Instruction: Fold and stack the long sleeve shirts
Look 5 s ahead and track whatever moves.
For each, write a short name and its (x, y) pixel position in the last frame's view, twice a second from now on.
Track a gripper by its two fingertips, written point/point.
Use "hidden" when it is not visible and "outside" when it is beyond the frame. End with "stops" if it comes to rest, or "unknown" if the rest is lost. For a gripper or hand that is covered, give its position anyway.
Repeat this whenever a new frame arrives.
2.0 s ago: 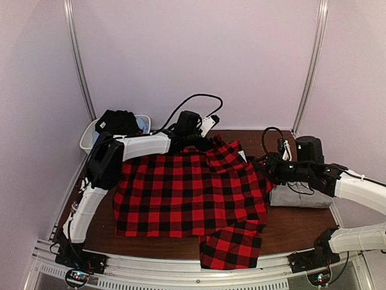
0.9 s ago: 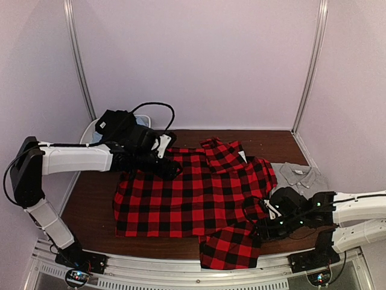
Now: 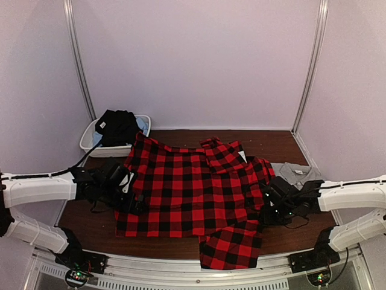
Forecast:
red and black plaid shirt: (196, 196) (196, 196) (197, 196) (198, 195) (201, 193) (204, 192) (204, 192) (204, 191) (208, 193) (205, 189) (204, 187)
robot's left gripper: (126, 203)/(146, 208) (125, 206)/(146, 208) (139, 211)/(156, 217) (162, 211)/(171, 228) (164, 218)/(167, 236) (166, 230)/(167, 243) (167, 233)/(167, 233) (163, 221)/(163, 221) (156, 213)/(156, 213) (142, 191)/(142, 192) (142, 184)/(142, 184)
robot's right gripper: (258, 219)/(269, 220) (256, 223)/(258, 223) (257, 209)/(257, 209) (258, 202)/(258, 202) (267, 195)/(267, 195) (272, 192)/(272, 192) (271, 192)/(271, 192) (269, 199)/(269, 199) (272, 213)/(272, 213) (268, 207)/(268, 207) (258, 184)/(258, 184)

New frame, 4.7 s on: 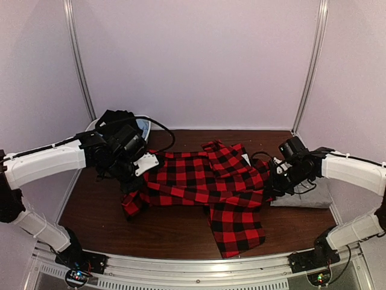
red and black plaid shirt: (204, 187) (204, 188) (204, 188) (204, 188) (204, 188) (202, 183) (200, 179) stops
robot's left gripper: (142, 184)/(142, 184) (144, 187)/(145, 188) (137, 176)/(144, 185) (138, 154)/(154, 166) (141, 151)/(159, 162) (140, 150)/(158, 161) (139, 149)/(157, 160) (138, 166)/(157, 176) (140, 187)/(158, 195) (136, 201)/(155, 205) (129, 206)/(149, 209)
robot's right gripper: (263, 193)/(263, 193) (254, 182)/(257, 183) (254, 173)/(262, 177) (251, 210)/(264, 211) (250, 227)/(259, 228) (247, 198)/(247, 198) (238, 135)/(238, 135) (235, 143)/(237, 144) (238, 152)/(246, 158) (242, 181)/(252, 184) (246, 190)/(258, 193)

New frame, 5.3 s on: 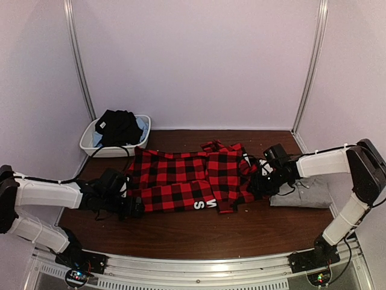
robot's left gripper: (123, 205)/(144, 208) (117, 204)/(138, 208) (127, 181)/(147, 185) (138, 178)/(156, 181) (140, 178)/(158, 180) (147, 178)/(163, 179) (179, 183)/(187, 185) (201, 185)/(204, 186) (206, 181)/(206, 181) (188, 169)/(188, 169) (167, 180)/(167, 180)
robot's right gripper: (248, 189)/(260, 191) (248, 194)/(260, 195) (244, 197)/(257, 198) (233, 196)/(244, 197) (228, 197)/(234, 199) (224, 192)/(224, 192) (213, 170)/(213, 170) (211, 161)/(211, 161) (213, 164)/(213, 164) (221, 168)/(227, 174) (238, 181)/(248, 184)

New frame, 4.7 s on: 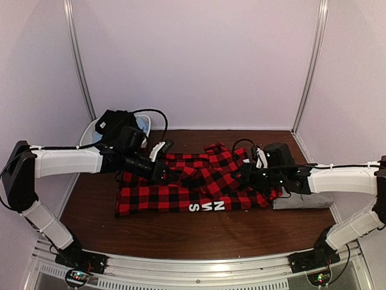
robot's left gripper: (177, 179)/(177, 179) (156, 182)/(157, 182) (151, 189)/(153, 189) (143, 194)/(147, 194) (141, 205)/(149, 204) (144, 195)/(147, 194) (144, 193)/(144, 193) (135, 192)/(135, 192) (128, 193)/(131, 193) (128, 179)/(137, 178) (147, 192)/(155, 191)
robot's right gripper: (231, 175)/(240, 179) (238, 182)/(249, 185) (240, 188)/(251, 189) (241, 188)/(252, 189) (240, 190)/(251, 191) (240, 190)/(250, 191) (240, 190)/(251, 191) (242, 191)/(252, 192) (244, 192)/(255, 193) (243, 181)/(254, 182) (238, 182)/(249, 183)

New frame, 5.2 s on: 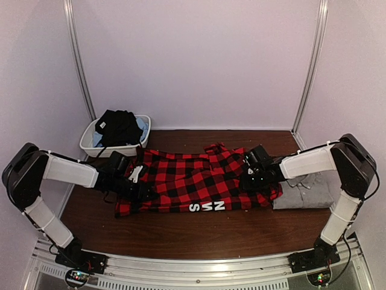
red and black plaid shirt: (196, 182) (195, 187) (191, 197) (193, 198) (193, 198) (193, 198) (193, 198) (193, 198) (195, 195) (198, 190) (199, 186)
folded gray collared shirt: (301, 187) (301, 191) (300, 195) stops
robot's left gripper: (148, 197)/(157, 197) (140, 201)/(149, 201) (129, 209)/(139, 208) (127, 185)/(142, 184) (132, 166)/(151, 165) (133, 168)/(152, 167) (133, 169)/(152, 168) (128, 162)/(146, 160) (131, 155)/(148, 152) (138, 146)/(154, 147) (149, 133)/(160, 143)
robot's right gripper: (240, 185)/(251, 185) (240, 197)/(251, 196) (235, 208)/(248, 207) (232, 188)/(247, 186) (225, 155)/(238, 155) (224, 160)/(234, 161) (222, 160)/(230, 160) (227, 160)/(228, 160) (229, 127)/(230, 127) (245, 107)/(245, 107) (250, 101)/(250, 101)

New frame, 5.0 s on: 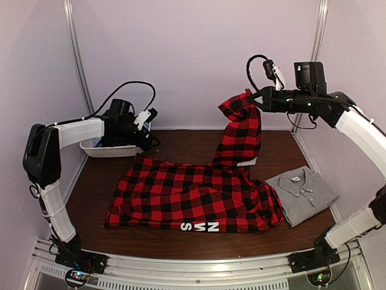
red and black plaid shirt: (199, 185) (199, 182) (199, 180) (199, 180) (200, 181) (200, 182) (201, 184) (201, 186) (204, 192) (205, 196) (205, 198)
robot's left gripper: (149, 134)/(160, 144) (155, 144)/(162, 157) (155, 145)/(162, 159) (154, 145)/(159, 160) (156, 151)/(158, 165) (159, 155)/(160, 166) (159, 161)/(159, 162) (154, 156)/(154, 156) (149, 178)/(149, 178) (146, 178)/(146, 178) (139, 187)/(140, 193)
robot's right gripper: (249, 99)/(250, 99) (241, 83)/(242, 83) (241, 73)/(242, 73) (243, 81)/(244, 81) (254, 84)/(255, 84) (260, 93)/(261, 94) (269, 96)/(269, 96) (270, 106)/(271, 107) (284, 123)/(284, 124) (292, 143)/(293, 143) (289, 152)/(290, 152)

